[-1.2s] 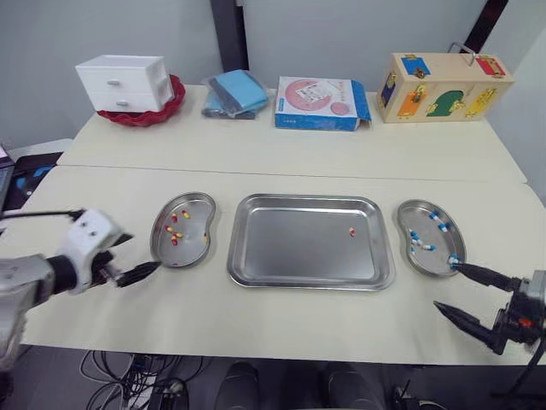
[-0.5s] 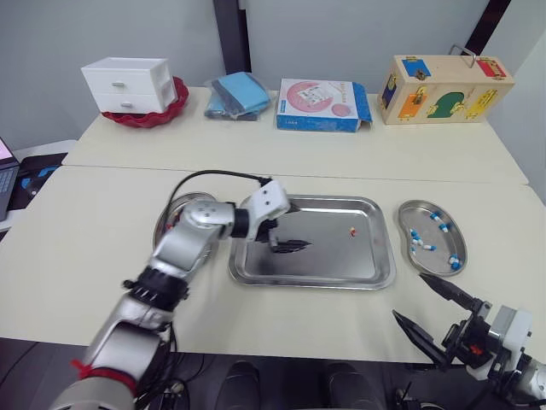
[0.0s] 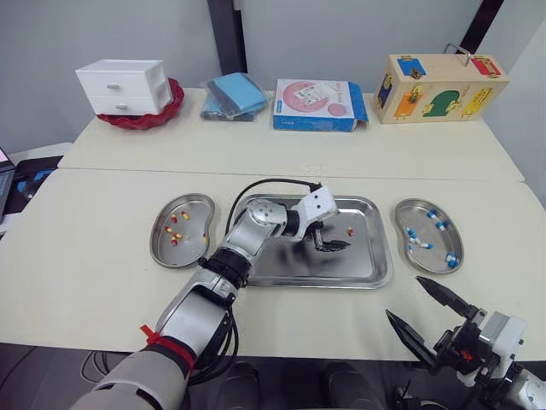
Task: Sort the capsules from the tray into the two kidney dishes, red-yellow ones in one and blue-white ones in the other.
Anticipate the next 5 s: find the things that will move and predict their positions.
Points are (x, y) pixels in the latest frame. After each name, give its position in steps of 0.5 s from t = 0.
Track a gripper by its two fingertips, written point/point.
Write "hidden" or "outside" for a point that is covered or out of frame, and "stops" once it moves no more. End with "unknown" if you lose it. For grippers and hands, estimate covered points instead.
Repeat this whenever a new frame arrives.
red-yellow capsule: (352, 231) (352, 231) (352, 231) (352, 231) (351, 231) (334, 226) (265, 220) (195, 220) (188, 224) (183, 224) (178, 224)
left gripper: (340, 211)/(351, 244) (345, 216)/(355, 247) (349, 220)/(358, 246) (351, 224)/(357, 240) (352, 226)/(355, 235) (334, 222)/(337, 230) (263, 213)/(268, 220) (192, 214)/(198, 220) (186, 219)/(196, 226) (182, 218)/(202, 231) (179, 218)/(208, 236)
right gripper: (415, 277)/(386, 309) (417, 277)/(384, 308) (417, 277)/(383, 307) (416, 278)/(381, 307) (414, 277)/(379, 306) (408, 277)/(376, 310) (399, 276)/(376, 316) (393, 271)/(379, 316) (390, 267)/(377, 312) stops

